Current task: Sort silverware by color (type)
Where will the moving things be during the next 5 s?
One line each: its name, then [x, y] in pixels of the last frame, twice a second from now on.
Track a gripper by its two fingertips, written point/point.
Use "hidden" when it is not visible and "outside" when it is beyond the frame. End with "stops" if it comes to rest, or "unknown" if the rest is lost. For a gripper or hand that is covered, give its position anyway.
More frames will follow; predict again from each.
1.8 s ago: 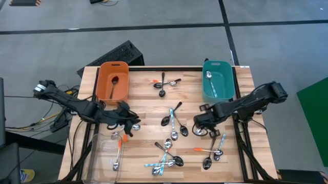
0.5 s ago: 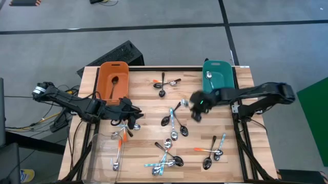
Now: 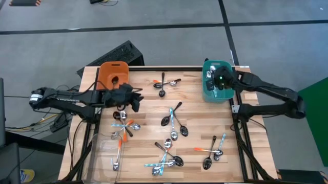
small blue-handled spoon: [214, 77] [217, 84] [218, 87] stops
orange-handled spoon: [209, 151] [209, 151] [209, 151] [209, 151] [209, 151] [209, 151] [198, 140] [171, 116] [165, 119] [161, 121] [161, 121]
robot's left gripper: [142, 95]/[144, 97] [142, 94]/[144, 97] [143, 95]/[145, 97] [147, 98]/[148, 100] [147, 110]/[148, 112] [145, 117]/[146, 120] [143, 117]/[144, 120] [152, 115]/[153, 118] [156, 111]/[156, 115] [158, 108]/[157, 113] [161, 111]/[159, 115]
robot's right gripper: [213, 80]/[214, 80] [206, 82]/[213, 81] [197, 106]/[203, 104] [204, 144]/[207, 139] [208, 155]/[210, 149] [206, 152]/[207, 148] [194, 139]/[195, 139] [169, 116]/[169, 116] [160, 119]/[160, 119] stops

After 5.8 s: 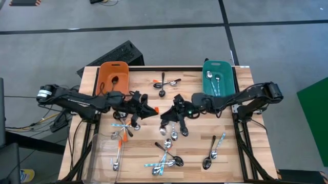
orange-handled spoon: [160, 121] [132, 132] [121, 149] [111, 154] [109, 157] stops
black spoon: [180, 124] [180, 124] [180, 124] [180, 124] [180, 124] [180, 124] [180, 124] [180, 124] [181, 124] [179, 120] [171, 99]
robot's left gripper: [157, 114]/[157, 114] [136, 125]/[136, 125] [124, 139]/[124, 139] [116, 144]/[116, 144] [112, 152]/[114, 153] [123, 150]/[125, 151] [142, 126]/[141, 127] [145, 101]/[145, 103] [145, 94]/[146, 96] [140, 88]/[141, 90] [139, 84]/[141, 86]
robot's right gripper: [161, 117]/[160, 116] [167, 120]/[168, 118] [168, 120]/[168, 118] [168, 122]/[169, 120] [171, 124]/[172, 122] [178, 126]/[180, 124] [185, 121]/[187, 119] [183, 116]/[185, 114] [178, 124]/[183, 120] [182, 123]/[182, 122] [171, 102]/[171, 102]

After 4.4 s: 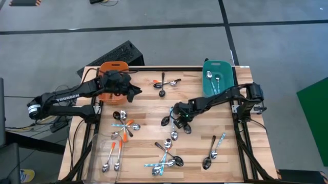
black spoon: [181, 124] [172, 103] [165, 90] [164, 90] [163, 93] [163, 96] [161, 91] [145, 85] [129, 81] [122, 81] [122, 84]
robot's left gripper: [140, 89]/[142, 91] [137, 84]/[140, 86] [147, 77]/[148, 80] [157, 79]/[157, 83] [158, 80]/[158, 84] [157, 87]/[157, 87] [155, 83]/[155, 83] [140, 77]/[140, 77] [123, 77]/[123, 77] [114, 75]/[114, 75] [114, 81]/[115, 82]
robot's right gripper: [181, 124]/[183, 123] [174, 107]/[174, 107] [164, 92]/[164, 92] [162, 93]/[162, 93] [162, 97]/[162, 97] [163, 99]/[162, 99] [162, 97]/[161, 96] [162, 92]/[162, 91] stops

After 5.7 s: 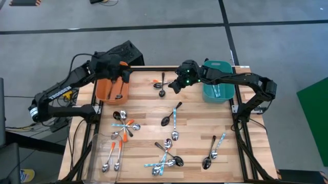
orange-handled spoon: [165, 82] [165, 82] [165, 82] [165, 82] [165, 82] [164, 83] [163, 83] [168, 83] [168, 75] [160, 83] [158, 89]
black spoon: [162, 85] [162, 85] [162, 85] [162, 85] [162, 85] [162, 86] [161, 86] [162, 93] stops
black spoon: [167, 83] [167, 83] [167, 83] [167, 83] [167, 83] [166, 84] [166, 84] [165, 90] stops
robot's left gripper: [131, 67]/[134, 69] [135, 70]/[138, 73] [143, 77]/[145, 81] [143, 82]/[145, 85] [140, 86]/[143, 89] [140, 85]/[143, 88] [140, 85]/[142, 87] [140, 83]/[143, 86] [149, 73]/[151, 76] [150, 74]/[153, 80] [160, 87]/[161, 93]
robot's right gripper: [168, 87]/[169, 86] [168, 87]/[170, 85] [174, 90]/[177, 86] [174, 85]/[178, 82] [172, 82]/[176, 82] [172, 85]/[176, 85] [174, 85]/[174, 85] [183, 83]/[183, 83] [183, 71]/[183, 71] [174, 83]/[174, 83] [172, 88]/[172, 88]

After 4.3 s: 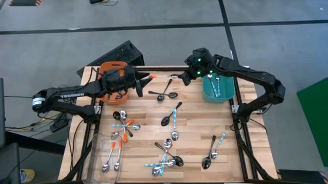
orange-handled spoon: [163, 76] [159, 87] [157, 91] [155, 92] [153, 92] [152, 91] [136, 100] [117, 127] [110, 147] [107, 153] [113, 154]
robot's left gripper: [150, 74]/[152, 78] [155, 82]/[156, 88] [161, 85]/[162, 91] [161, 92]/[161, 92] [160, 94]/[160, 94] [159, 94]/[159, 94] [138, 95]/[138, 95] [119, 127]/[119, 127] [115, 150]/[115, 150] [111, 152]/[111, 153] [110, 152]/[115, 154]
robot's right gripper: [178, 78]/[178, 78] [172, 88]/[172, 88] [171, 90]/[172, 90] [171, 91]/[171, 90] [170, 91]/[170, 90] [168, 88]/[168, 87] [174, 77]/[178, 73] [176, 72]/[179, 68] [177, 70]/[181, 67] [178, 72]/[182, 68] [178, 72]/[182, 69]

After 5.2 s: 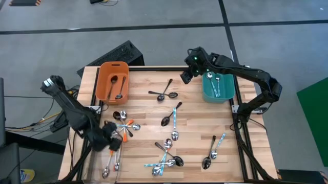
blue-handled spoon: [218, 146] [218, 146] [218, 146] [218, 146] [218, 146] [218, 146] [218, 146] [218, 146] [218, 145] [216, 143] [214, 141]
black spoon: [210, 153] [210, 153] [210, 153] [210, 153] [210, 153] [210, 153] [210, 153] [210, 153] [210, 153] [203, 151] [198, 150]
robot's left gripper: [115, 145]/[120, 147] [125, 109]/[128, 112] [139, 101]/[140, 106] [147, 98]/[147, 102] [143, 95]/[144, 100] [141, 88]/[142, 93] [143, 90]/[145, 94] [143, 90]/[144, 94] [143, 89]/[144, 93] [142, 90]/[143, 94] [142, 92]/[144, 96]
robot's right gripper: [180, 76]/[184, 73] [183, 96]/[187, 93] [188, 115]/[193, 113] [207, 137]/[213, 135] [223, 141]/[223, 135] [224, 149]/[223, 143] [224, 147]/[222, 143] [223, 145]/[221, 140] [221, 143]/[219, 138] [221, 143]/[220, 140] [216, 145]/[216, 144]

